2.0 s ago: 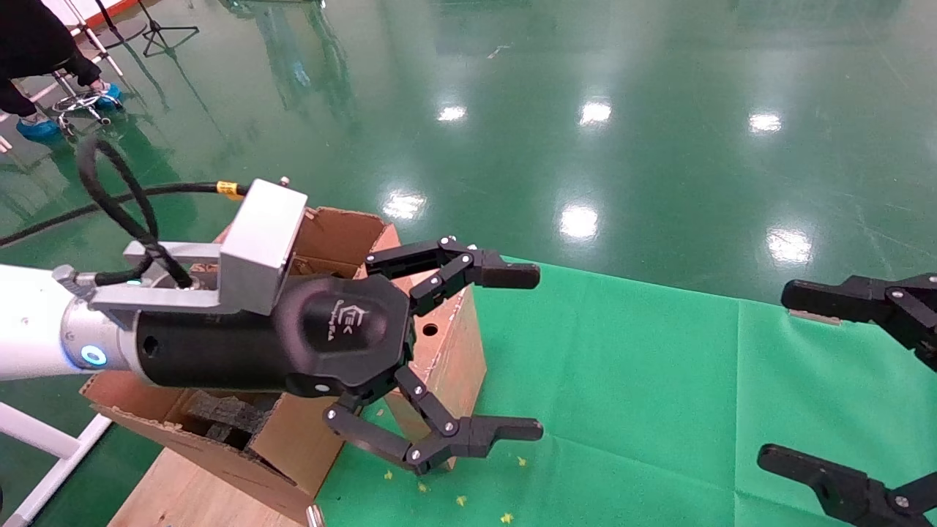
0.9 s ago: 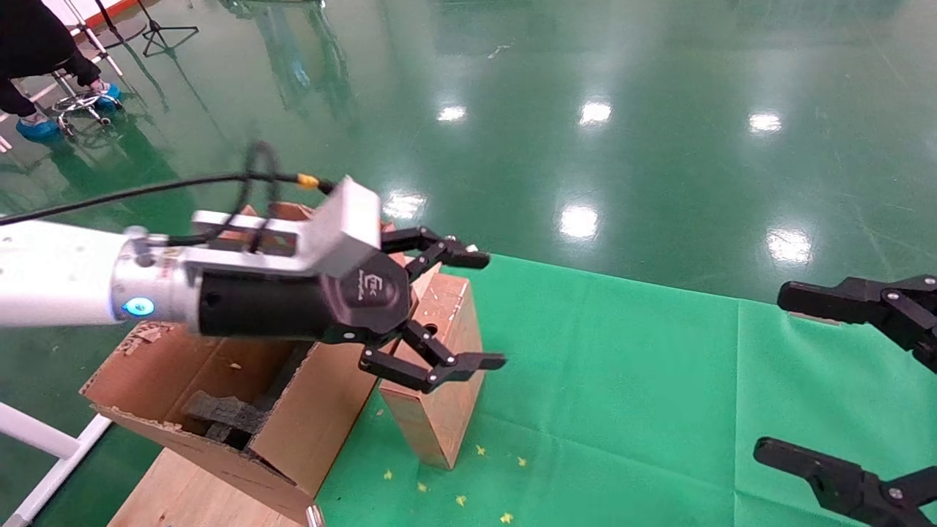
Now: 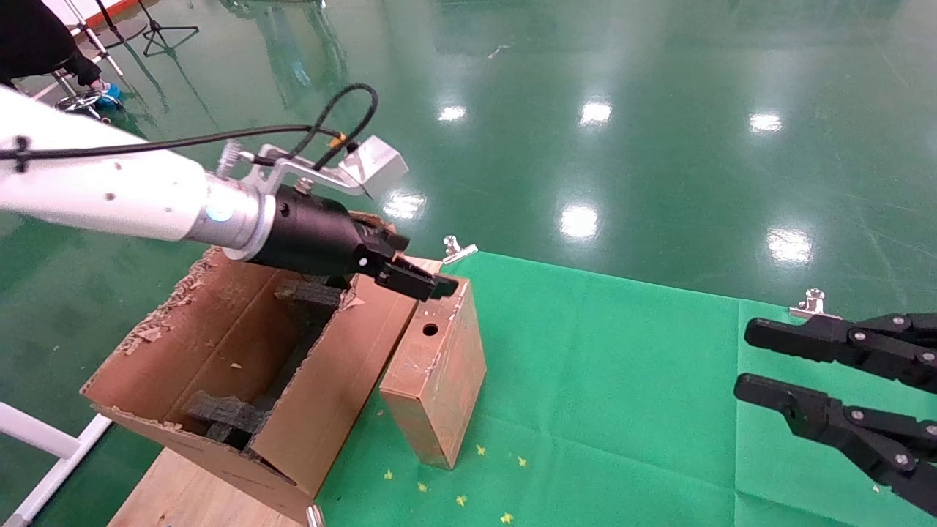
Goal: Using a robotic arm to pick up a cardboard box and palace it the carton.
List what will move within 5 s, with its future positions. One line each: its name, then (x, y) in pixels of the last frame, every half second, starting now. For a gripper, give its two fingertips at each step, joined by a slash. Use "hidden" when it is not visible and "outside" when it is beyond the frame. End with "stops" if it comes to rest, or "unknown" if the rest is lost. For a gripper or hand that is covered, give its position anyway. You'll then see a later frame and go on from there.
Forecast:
small brown cardboard box: (433, 369) (433, 369) (433, 369) (433, 369) (433, 369) (417, 363) (332, 329) (248, 294) (204, 289) (212, 326) (221, 341)
robot's left gripper: (467, 294)/(437, 248) (467, 318)/(426, 285) (465, 354)/(425, 319) (461, 364)/(423, 326) (462, 363)/(425, 328) (460, 359)/(432, 332) (434, 262)/(419, 249) (259, 173)/(245, 163) (206, 266)/(193, 259) (208, 305)/(195, 298) (217, 329)/(205, 323)
robot's right gripper: (891, 446)/(900, 369) (884, 413)/(887, 393) (884, 407)/(885, 399) (885, 407)/(885, 399) (885, 417)/(888, 390) (894, 452)/(904, 365) (918, 491)/(930, 346) (931, 507)/outside stops

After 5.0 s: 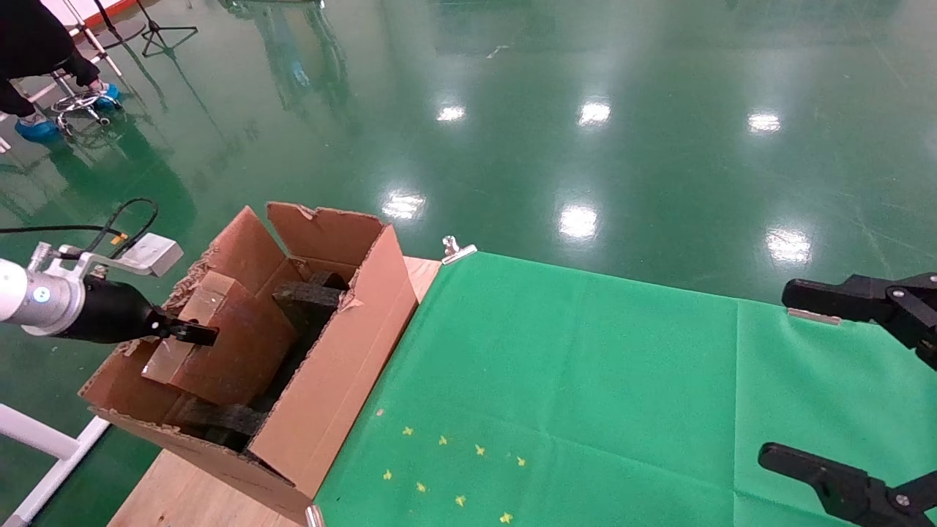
small brown cardboard box: (221, 341) (224, 341) (271, 374) stops
robot's left gripper: (217, 329)/(205, 323) (219, 333)/(204, 325) (246, 305)/(219, 290) (287, 264)/(257, 243) (321, 264)/(292, 235) (390, 272)/(368, 231) (454, 301)/(439, 240) (510, 362)/(503, 265) (536, 429)/(538, 294) (535, 422)/(535, 292) (534, 418)/(534, 290)

